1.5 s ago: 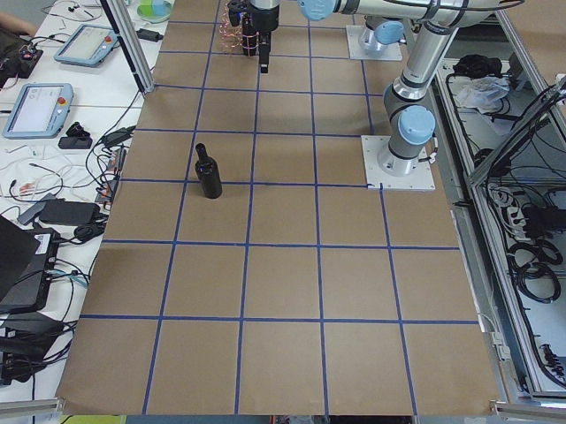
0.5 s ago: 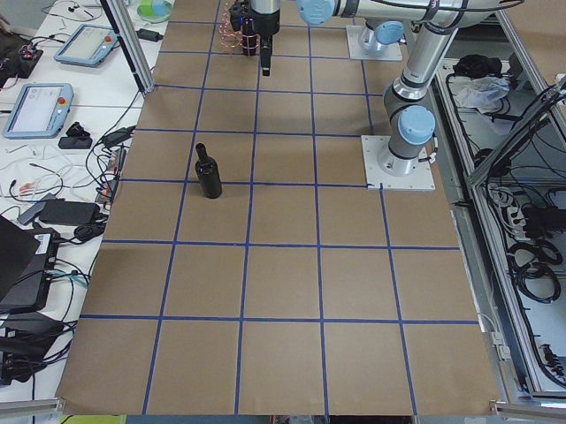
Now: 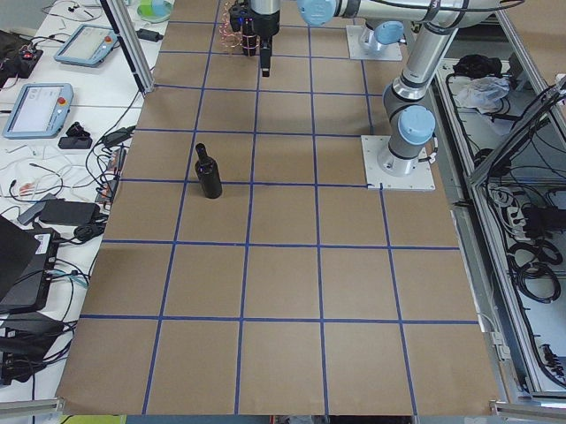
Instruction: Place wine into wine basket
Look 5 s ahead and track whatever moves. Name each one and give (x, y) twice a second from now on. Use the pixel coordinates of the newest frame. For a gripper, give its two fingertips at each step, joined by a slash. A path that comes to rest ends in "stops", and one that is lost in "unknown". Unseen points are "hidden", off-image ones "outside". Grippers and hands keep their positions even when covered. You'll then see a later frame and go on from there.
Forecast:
dark wine bottle: (208, 174) (208, 174) (208, 174) (208, 174) (208, 174) (208, 174) (208, 174) (209, 173) (209, 172) (222, 149) (238, 117)
robot's left gripper: (266, 77)/(267, 59) (260, 88)/(260, 69) (235, 114)/(238, 94) (211, 133)/(215, 112) (202, 154)/(206, 132) (196, 162)/(202, 140) (197, 164)/(202, 146) (199, 163)/(203, 153) (201, 161)/(204, 154) (207, 145)/(209, 137) (220, 99)/(221, 92)

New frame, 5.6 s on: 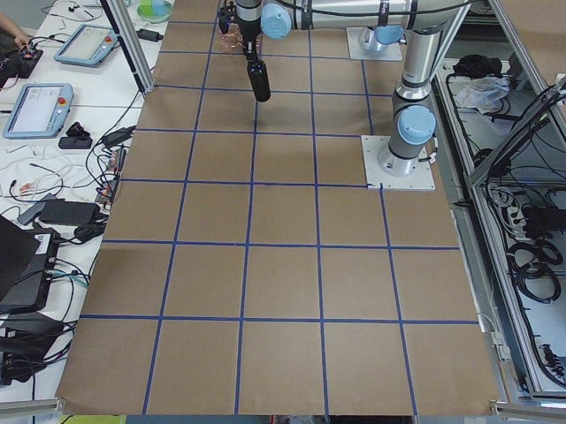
dark wine bottle: (258, 78) (265, 77) (271, 77) (277, 77) (279, 79) (281, 78) stops
robot's left gripper: (249, 66)/(250, 59) (265, 63)/(266, 56) (270, 63)/(270, 57) (270, 65)/(270, 59) (272, 67)/(272, 61) (274, 68)/(274, 55) (271, 58)/(270, 39) (252, 63)/(252, 45) (250, 74)/(251, 57) (254, 77)/(254, 60) (257, 75)/(258, 58)
robot's right gripper: outside outside outside outside outside outside outside outside outside (277, 16)/(277, 4) (286, 36)/(288, 23)

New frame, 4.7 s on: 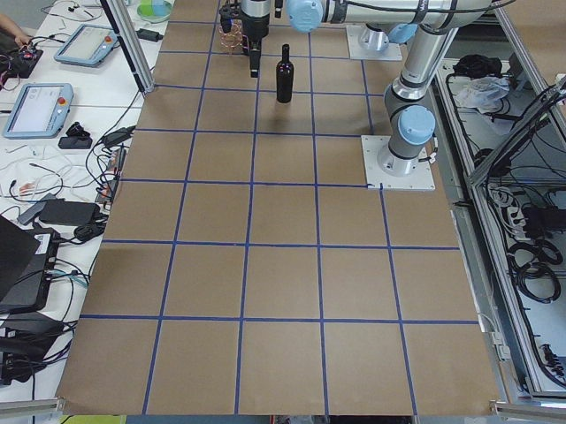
dark wine bottle: (285, 77) (285, 77) (285, 77) (285, 77) (285, 77) (284, 69) (283, 44) (282, 30) hidden hidden hidden
robot's right gripper: (279, 24)/(280, 12) (287, 42)/(288, 29) (280, 59)/(283, 46) (281, 62)/(283, 48) (282, 61)/(284, 50) (282, 59)/(283, 54) (284, 33)/(285, 28) outside outside outside outside

